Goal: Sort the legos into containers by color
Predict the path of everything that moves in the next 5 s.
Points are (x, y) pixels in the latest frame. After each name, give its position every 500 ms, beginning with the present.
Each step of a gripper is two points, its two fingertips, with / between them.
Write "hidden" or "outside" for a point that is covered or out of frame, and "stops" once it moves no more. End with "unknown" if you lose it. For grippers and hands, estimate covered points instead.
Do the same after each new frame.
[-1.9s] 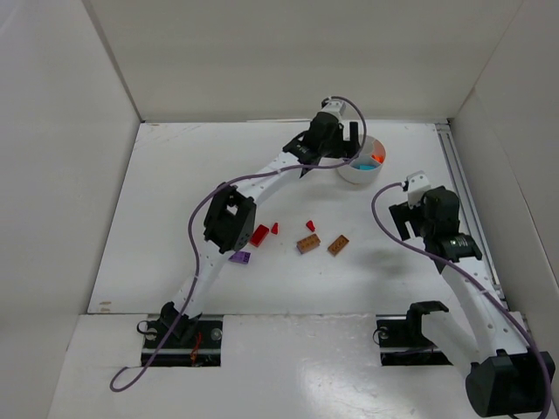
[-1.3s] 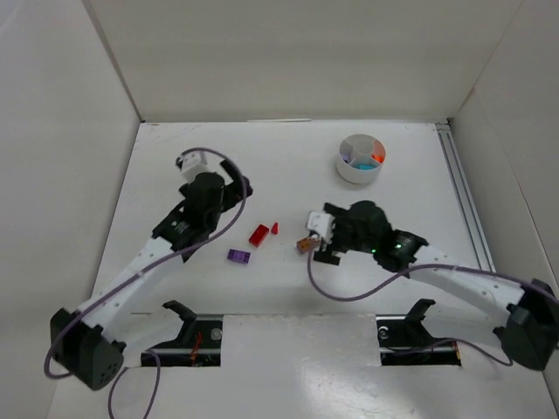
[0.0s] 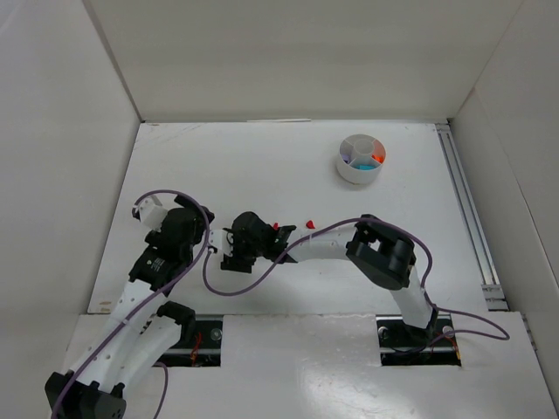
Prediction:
purple rectangular brick: hidden hidden (305, 160) (337, 156) (348, 157) hidden (350, 155) stops
red rectangular brick: hidden hidden (259, 236) (259, 236) (259, 236) (259, 236) (259, 236) (259, 236) (260, 236) (262, 238) (288, 195)
robot's left gripper: (184, 232)/(204, 208) (182, 233)/(203, 208) (194, 220)/(219, 200) (205, 214)/(232, 198) (214, 210)/(240, 196) (218, 210)/(244, 197) (217, 209)/(244, 196) (226, 211)/(253, 201) (243, 234)/(270, 234) (263, 231)/(271, 233) (276, 193)/(285, 194)
robot's right gripper: (231, 268)/(232, 247) (231, 261)/(231, 252) (269, 185)/(270, 175) (324, 141)/(329, 133) (337, 140)/(342, 132) (336, 146)/(341, 138) (340, 142)/(349, 130) (344, 145)/(363, 122) (364, 179)/(389, 159) (372, 198)/(397, 179) (384, 199)/(413, 182)

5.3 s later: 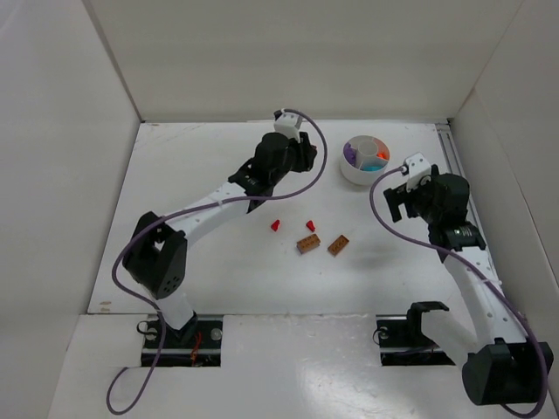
red rectangular brick: (312, 150) (328, 164) (340, 169) (337, 168) hidden hidden (366, 124) (365, 129) (365, 134) (365, 139) hidden
robot's left gripper: (306, 150)/(315, 151) (328, 156)/(335, 157) (337, 162)/(344, 163) (332, 161)/(339, 162) (293, 167)/(317, 167) (219, 198)/(246, 187) (214, 209)/(241, 196) (212, 208)/(238, 194) (212, 208)/(238, 194) (212, 208)/(238, 194) (216, 209)/(243, 197)
robot's right gripper: (387, 199)/(415, 184) (341, 196)/(358, 171) (331, 183)/(348, 163) (337, 176)/(343, 169) (356, 160)/(363, 154) (376, 127)/(380, 119) (370, 127)/(368, 120) (368, 132)/(366, 124) (366, 139)/(364, 132) (367, 141)/(364, 130) (367, 135)/(363, 116)

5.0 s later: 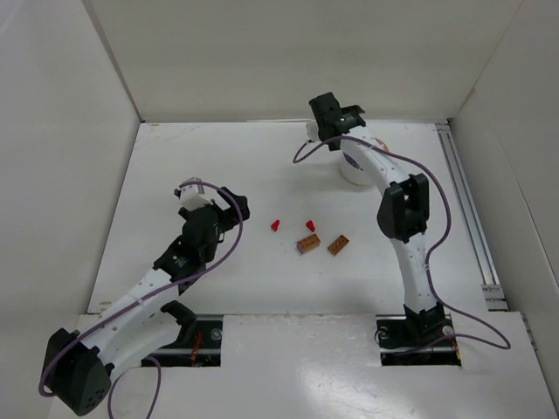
small red lego piece: (275, 225) hidden hidden hidden (299, 205) (305, 210) (311, 214) (313, 215) (311, 211) stops
robot's left gripper: (217, 209)/(244, 197) (255, 214)/(281, 217) (269, 222)/(283, 226) (278, 222)/(281, 223) (297, 199)/(300, 200) (318, 216)/(319, 218) (319, 220)/(319, 222) (313, 210)/(313, 213) (311, 209)/(311, 212) stops
robot's right gripper: (367, 134)/(364, 112) (384, 161)/(413, 139) (386, 187)/(416, 166) (389, 194)/(418, 173) (350, 222)/(366, 194) (319, 243)/(325, 206) (313, 232)/(322, 205) (308, 232)/(317, 206) (306, 227)/(314, 206) (302, 227)/(310, 207) (302, 222)/(308, 208)

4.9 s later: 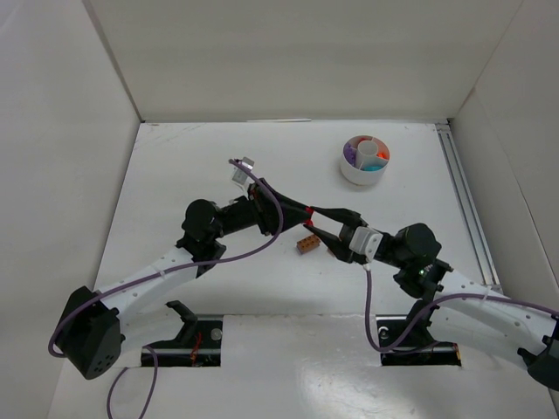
small red lego piece: (310, 210) (308, 208) (326, 164) hidden hidden hidden hidden hidden hidden hidden hidden
brown lego plate: (308, 244) (308, 244) (308, 244) (308, 244) (308, 244) (308, 244) (308, 244) (308, 244) (308, 244) (308, 240) (308, 225)
robot's left gripper: (310, 208)/(310, 212) (300, 198)/(310, 212) (240, 191)/(263, 188) (227, 204)/(249, 195) (233, 209)/(253, 201) (234, 204)/(254, 197) (251, 210)/(274, 211) (297, 223)/(315, 234) (308, 234)/(320, 244) (310, 239)/(317, 244) (311, 223)/(315, 231)
robot's right gripper: (303, 222)/(309, 208) (303, 216)/(309, 202) (326, 163)/(334, 153) (353, 128)/(360, 121) (354, 139)/(361, 132) (356, 138)/(366, 128) (358, 150)/(371, 138) (375, 184)/(391, 169) (387, 189)/(407, 173) (386, 193)/(405, 177) (342, 220)/(349, 193)

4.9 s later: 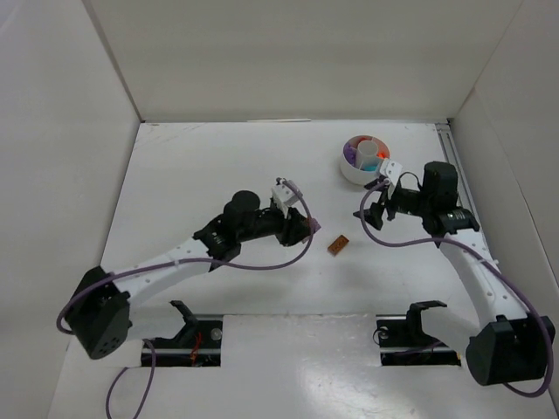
brown lego plate: (307, 224) (313, 230) (310, 227) (301, 220) (298, 229) (300, 230) (307, 228) hidden hidden (350, 175) (370, 143)
purple curved lego piece: (314, 226) (320, 231) hidden (315, 227) (326, 208) (329, 203) (329, 203) hidden hidden (329, 203) (329, 203)
robot's left gripper: (310, 222)/(315, 229) (317, 228)/(319, 236) (312, 224)/(315, 233) (301, 216)/(306, 224) (297, 228)/(303, 234) (302, 229)/(307, 236) (306, 223)/(312, 230) (306, 222)/(313, 229) (299, 212)/(317, 231) (284, 211)/(311, 231) (281, 208)/(305, 217)
robot's right gripper: (352, 213)/(363, 187) (311, 245)/(310, 216) (304, 244)/(303, 227) (329, 224)/(329, 222) (326, 231)/(328, 227) (317, 227)/(323, 216) (307, 224)/(312, 218) (304, 226)/(307, 224) (303, 220)/(305, 218) (337, 184)/(340, 182) (366, 139)/(369, 136)

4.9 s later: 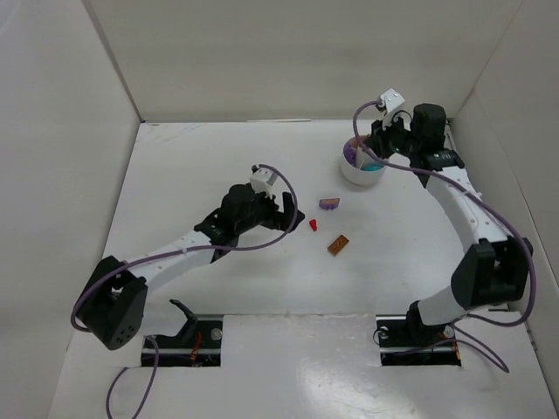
robot's left gripper: (279, 206)/(304, 215) (285, 215)/(309, 222) (286, 217)/(309, 223) (269, 221)/(295, 227) (253, 235)/(280, 239) (251, 235)/(278, 238) (251, 237)/(278, 240) (250, 238)/(277, 240) (254, 232)/(281, 235) stops
robot's right gripper: (365, 140)/(368, 137) (371, 139)/(374, 137) (366, 143)/(377, 135) (331, 170)/(337, 152) (331, 215)/(331, 198) (330, 213)/(329, 195) (326, 205)/(326, 199) (342, 167)/(344, 161) (343, 161)/(346, 155) stops

